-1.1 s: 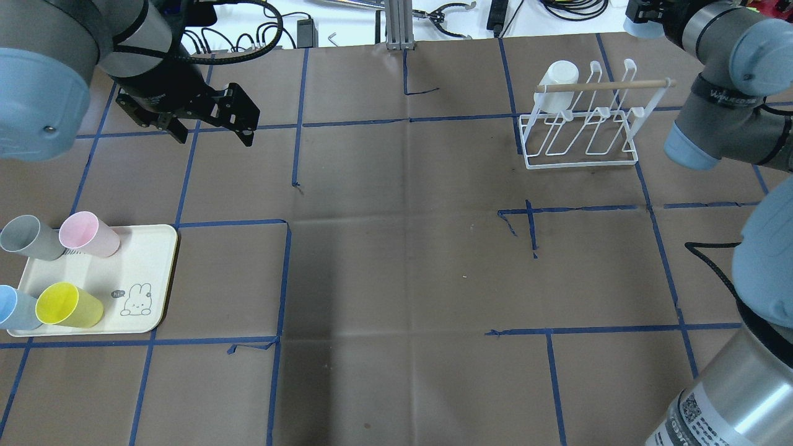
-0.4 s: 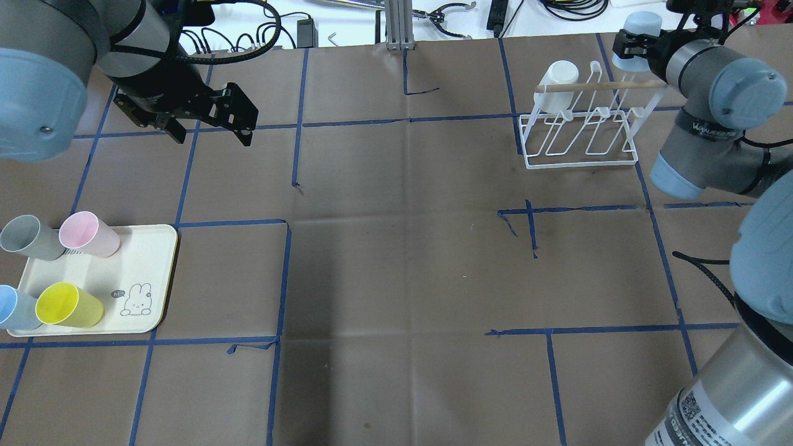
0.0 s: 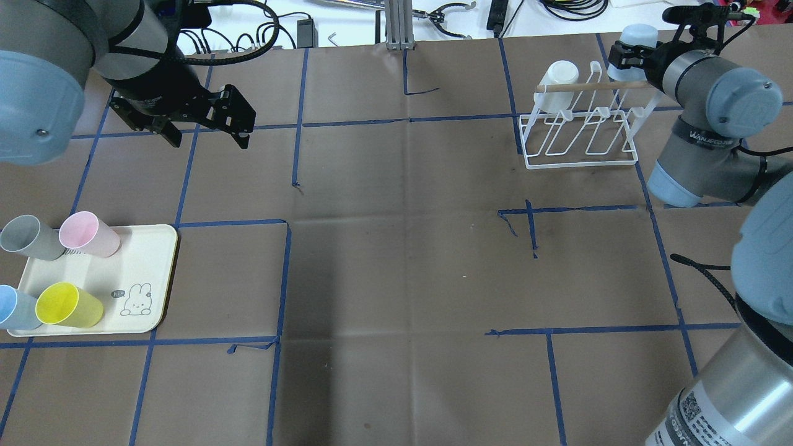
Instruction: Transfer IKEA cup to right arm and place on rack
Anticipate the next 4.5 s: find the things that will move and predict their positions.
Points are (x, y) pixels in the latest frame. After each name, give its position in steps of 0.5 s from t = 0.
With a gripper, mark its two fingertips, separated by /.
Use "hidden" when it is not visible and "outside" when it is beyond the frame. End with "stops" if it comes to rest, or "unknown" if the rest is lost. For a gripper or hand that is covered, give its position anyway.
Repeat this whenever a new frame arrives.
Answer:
light blue cup: (632, 53) (617, 79) (617, 79) (617, 79) (617, 79) hidden hidden hidden hidden hidden
robot's right gripper: (618, 44)/(656, 45) (621, 38)/(668, 39) (625, 31)/(675, 34) (593, 66)/(643, 71) (537, 137)/(588, 139) (540, 150)/(600, 150) (561, 153)/(630, 156) (540, 161)/(610, 164) stops

